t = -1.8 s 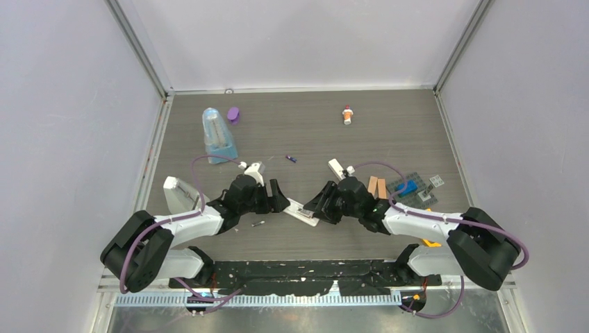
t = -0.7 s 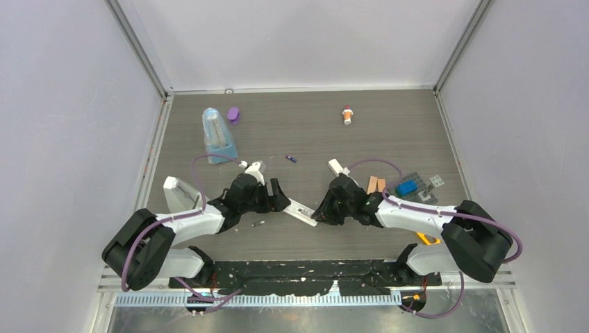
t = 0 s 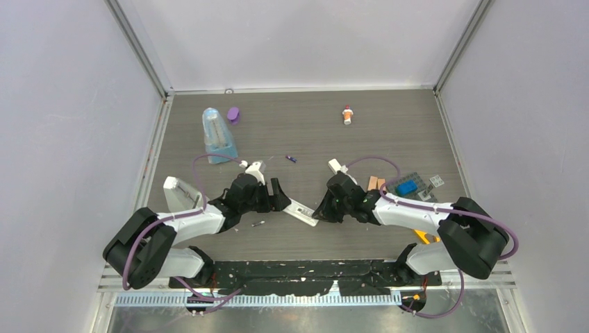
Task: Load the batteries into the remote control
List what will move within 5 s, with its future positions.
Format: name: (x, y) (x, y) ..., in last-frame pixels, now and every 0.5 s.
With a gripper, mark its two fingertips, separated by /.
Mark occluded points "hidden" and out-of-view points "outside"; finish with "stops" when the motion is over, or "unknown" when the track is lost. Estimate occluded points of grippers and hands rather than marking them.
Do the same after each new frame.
small white remote control with buttons: (299, 211) (299, 211) (299, 211) (299, 211) (299, 211) (299, 211) (298, 212) (296, 206) (286, 195) (280, 190) (279, 190)
robot's left gripper: (272, 201)/(290, 200) (272, 201)/(290, 200) (265, 195)/(284, 194) (251, 183)/(271, 181) (246, 184)/(267, 183) (241, 185)/(263, 184) (234, 182)/(258, 183) (235, 185)/(260, 186) (254, 181)/(273, 186) (273, 172)/(283, 181) (282, 172)/(284, 177)
robot's right gripper: (313, 216)/(315, 217) (312, 215)/(313, 216) (309, 213)/(313, 213) (307, 204)/(310, 204) (306, 209)/(308, 209) (293, 204)/(315, 197) (294, 223)/(307, 208) (295, 219)/(305, 210) (282, 198)/(290, 193) (279, 199)/(280, 194) (279, 201)/(279, 195)

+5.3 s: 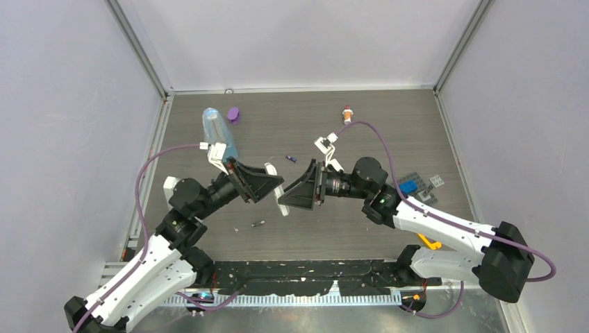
small white remote control with buttons: (277, 190) (250, 186) (240, 190) (239, 196) stops
long slim white remote control: (343, 178) hidden (343, 178) (343, 178) (345, 175) (340, 170) (313, 178) (297, 178) (293, 184) (289, 197) (287, 210)
long white battery cover: (343, 178) hidden (343, 178) (343, 178) (345, 175) (340, 170) (313, 178) (297, 178) (293, 184) (289, 197) (287, 210)
robot's left gripper: (276, 171)/(281, 176) (242, 171)/(256, 169) (235, 179)/(248, 180) (234, 186)/(247, 187) (228, 186)/(253, 187) (223, 176)/(250, 175) (260, 167)/(279, 170) (290, 162)/(300, 168) (295, 165)/(298, 168) (296, 185)/(301, 192) (297, 202)/(299, 212)
robot's right gripper: (279, 200)/(282, 192) (313, 182)/(338, 182) (342, 182)/(368, 181) (342, 183)/(360, 181) (343, 182)/(351, 181) (338, 177)/(346, 176) (315, 186)/(320, 184) (299, 186)/(301, 183) (296, 192)/(300, 185) (305, 178)/(315, 168) (300, 204)/(308, 186)

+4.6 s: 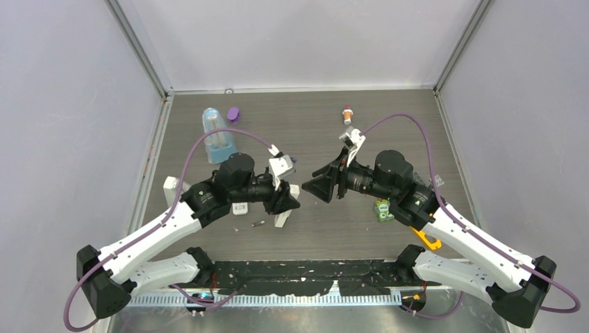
long slim white remote control: (287, 206) (287, 211) (287, 214) (291, 209) (295, 203) (292, 194) (285, 184) (282, 183) (279, 186) stops
long white battery cover: (287, 206) (287, 211) (287, 214) (291, 209) (295, 203) (292, 194) (285, 184) (282, 183) (279, 186) stops
robot's left gripper: (296, 195)/(299, 203) (297, 204)/(298, 214) (297, 209)/(297, 219) (296, 205)/(297, 219) (298, 207)/(299, 224) (301, 212)/(301, 221) (281, 187)/(285, 196) (275, 182)/(279, 191) (275, 183)/(279, 192) (274, 188)/(278, 198) (274, 188)/(277, 198)
robot's right gripper: (303, 185)/(312, 174) (298, 206)/(305, 188) (293, 208)/(296, 194) (293, 203)/(295, 196) (307, 193)/(310, 184) (310, 197)/(314, 183) (303, 185)/(320, 172) (290, 184)/(308, 178) (288, 187)/(306, 181) (282, 181)/(296, 176) (285, 184)/(292, 182)

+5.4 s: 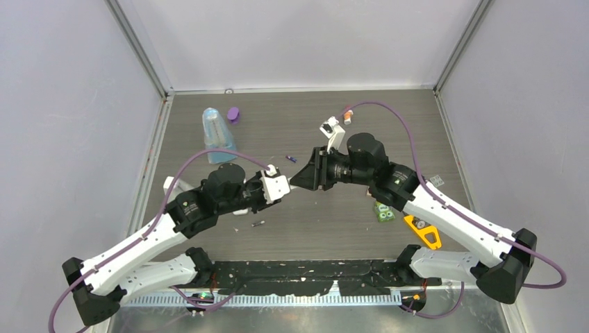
long slim white remote control: (278, 190) (284, 189) (286, 186) (286, 186) (284, 188) (283, 190) (283, 191) (284, 191) (286, 190) (288, 184) (289, 183)
long white battery cover: (278, 190) (284, 189) (286, 186) (286, 186) (284, 188) (283, 190) (284, 190) (285, 190) (287, 189) (289, 184) (290, 183)
robot's left gripper: (278, 185)/(281, 194) (286, 183)/(289, 193) (276, 188)/(279, 197) (277, 190)/(279, 199) (278, 192)/(281, 201) (277, 192)/(279, 201) (278, 191)/(280, 200) (277, 183)/(283, 200) (262, 170)/(282, 198) (272, 170)/(285, 196) (280, 181)/(284, 196)
robot's right gripper: (292, 180)/(298, 178) (301, 179)/(307, 177) (317, 170)/(324, 169) (305, 180)/(316, 174) (296, 187)/(304, 183) (297, 186)/(302, 184) (298, 185)/(302, 184) (302, 182)/(305, 181) (306, 180)/(309, 179) (310, 168)/(309, 170) (313, 169)/(311, 171)

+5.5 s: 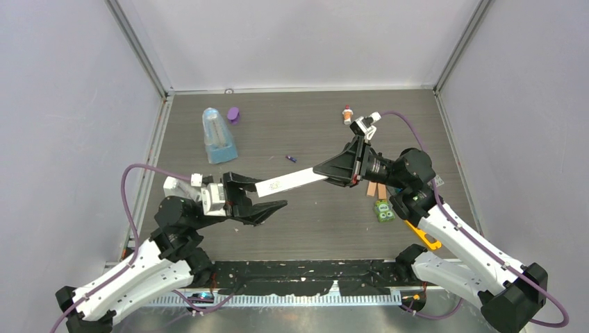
robot's right gripper: (314, 168)/(311, 171) (313, 168)/(310, 171) (311, 170)/(309, 173) (312, 170)/(309, 174) (312, 170)/(310, 174) (314, 169)/(311, 173) (313, 169)/(310, 173) (312, 170)/(309, 173) (310, 175)/(306, 180) (305, 180)/(303, 181) (303, 177)/(301, 179)

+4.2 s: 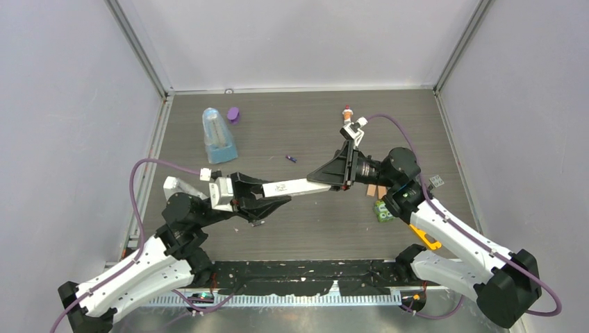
long slim white remote control: (297, 187) (297, 186) (290, 184) (284, 184) (283, 186) (283, 184) (282, 185) (279, 186) (274, 186) stops
long white battery cover: (297, 187) (297, 186) (290, 184) (284, 184) (283, 185) (285, 184) (286, 181) (289, 173) (298, 169) (313, 193) (314, 197)
robot's left gripper: (288, 184)/(291, 196) (286, 182)/(289, 193) (278, 179)/(282, 190) (274, 180)/(279, 191) (275, 182)/(280, 193) (276, 181)/(281, 192) (277, 181)/(282, 192) (275, 182)/(280, 192) (268, 184)/(274, 193) (267, 186)/(273, 195) (271, 188)/(276, 198)
robot's right gripper: (308, 177)/(305, 181) (306, 177)/(304, 179) (303, 174)/(301, 177) (305, 176)/(306, 178) (305, 179)/(308, 180) (309, 180)/(311, 180) (311, 177)/(312, 177) (314, 167)/(315, 167) (326, 151)/(326, 151) (331, 188)/(332, 188) (331, 192)/(349, 197)

